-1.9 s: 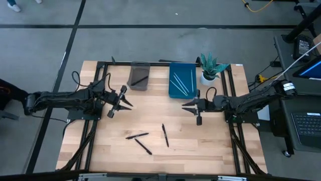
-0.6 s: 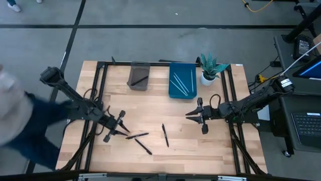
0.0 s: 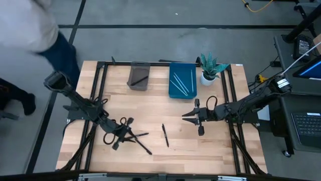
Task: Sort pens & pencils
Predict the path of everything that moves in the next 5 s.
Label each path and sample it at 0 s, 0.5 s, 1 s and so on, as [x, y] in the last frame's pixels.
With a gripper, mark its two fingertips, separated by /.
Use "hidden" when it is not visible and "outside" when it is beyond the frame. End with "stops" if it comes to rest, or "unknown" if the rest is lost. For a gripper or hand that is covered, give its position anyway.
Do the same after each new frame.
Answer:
robot's left gripper: [137, 140]/[136, 142] [137, 136]/[136, 138] [136, 132]/[135, 135] [136, 131]/[136, 135] [136, 132]/[136, 135] [139, 136]/[138, 139] [138, 134]/[138, 137] [138, 134]/[137, 137] [137, 134]/[137, 136] [139, 134]/[138, 134] [139, 132]/[139, 132]

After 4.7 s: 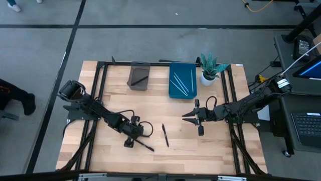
black pen: [138, 135] [137, 132] [136, 129] [135, 125] [127, 119] [126, 111] [128, 98] [131, 85] [135, 79] [137, 74] [138, 75]
robot's left gripper: [139, 133]/[139, 134] [139, 132]/[139, 132] [138, 128]/[137, 128] [138, 125]/[138, 125] [131, 120]/[131, 120] [131, 111]/[131, 111] [133, 93]/[133, 93] [137, 84]/[137, 85] [137, 78]/[137, 78] [139, 73]/[139, 73] [138, 74]/[138, 74]
robot's right gripper: [182, 119]/[182, 117] [182, 119]/[182, 117] [182, 119]/[182, 117] [182, 120]/[182, 117] [182, 120]/[182, 117] [182, 119]/[182, 117] [182, 116]/[182, 113] [182, 112]/[182, 110] [181, 106]/[182, 103] [181, 99]/[181, 97] [181, 99]/[181, 97]

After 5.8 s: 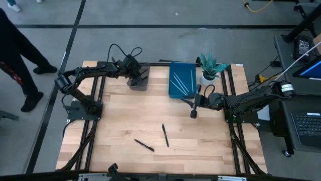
robot's left gripper: [140, 75]/[140, 75] [140, 75]/[140, 76] [140, 75]/[141, 77] [150, 84]/[150, 86] [142, 96]/[141, 99] [129, 117]/[126, 119] [132, 125]/[130, 127] [134, 139]/[132, 141] [140, 146]/[138, 149] [144, 148]/[143, 151] [144, 136]/[143, 138]
robot's right gripper: [181, 99]/[181, 97] [181, 99]/[181, 97] [181, 99]/[181, 97] [181, 99]/[181, 96] [180, 105]/[180, 102] [181, 111]/[181, 108] [183, 117]/[182, 114] [183, 120]/[183, 118] stops

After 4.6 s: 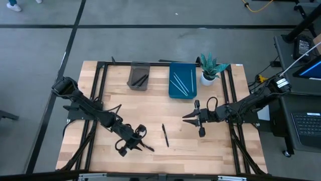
black pen: [144, 145] [144, 145] [144, 145] [144, 145] [144, 145] [145, 145] [145, 143] [145, 140] [141, 137] [136, 129] [131, 121]
robot's left gripper: [144, 147]/[143, 150] [143, 136]/[141, 139] [143, 138]/[141, 141] [143, 142]/[142, 144] [142, 143]/[141, 145] [142, 142]/[141, 143] [143, 142]/[142, 142] [144, 138]/[143, 138] [140, 138]/[140, 138] [134, 127]/[134, 127] [133, 121]/[133, 122]

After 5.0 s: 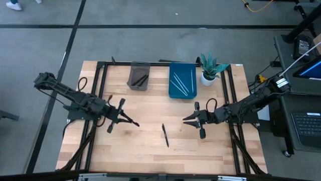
black pen: [131, 121] [129, 117] [133, 106] [135, 90] [138, 78] [140, 70] [140, 70] [140, 73] [141, 77] [141, 80] [141, 81]
robot's left gripper: [133, 121]/[133, 122] [133, 119]/[133, 119] [136, 107]/[136, 107] [137, 90]/[137, 90] [138, 77]/[138, 77] [140, 70]/[140, 71] [141, 72]/[141, 72] [138, 74]/[138, 74] [140, 79]/[140, 79] [140, 78]/[141, 79] [143, 82]/[143, 84]
robot's right gripper: [183, 123]/[183, 120] [183, 123]/[183, 120] [183, 121]/[183, 118] [182, 118]/[182, 115] [181, 114]/[181, 112] [181, 115]/[181, 112] [180, 109]/[180, 107] stops

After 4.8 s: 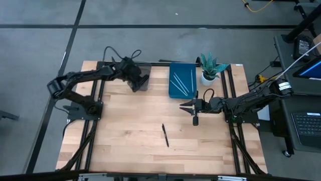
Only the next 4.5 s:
robot's left gripper: [143, 80]/[144, 82] [136, 88]/[136, 91] [130, 104]/[129, 107] [126, 115]/[124, 118] [125, 119]/[123, 122] [122, 123]/[119, 125] stops
robot's right gripper: [180, 108]/[180, 105] [180, 107]/[180, 105] [178, 110]/[178, 108] [173, 121]/[174, 118] [164, 133]/[165, 131] [161, 140]/[163, 138] [165, 139]/[167, 138] [166, 143]/[167, 141] [165, 138]/[166, 137] [165, 140]/[167, 138]

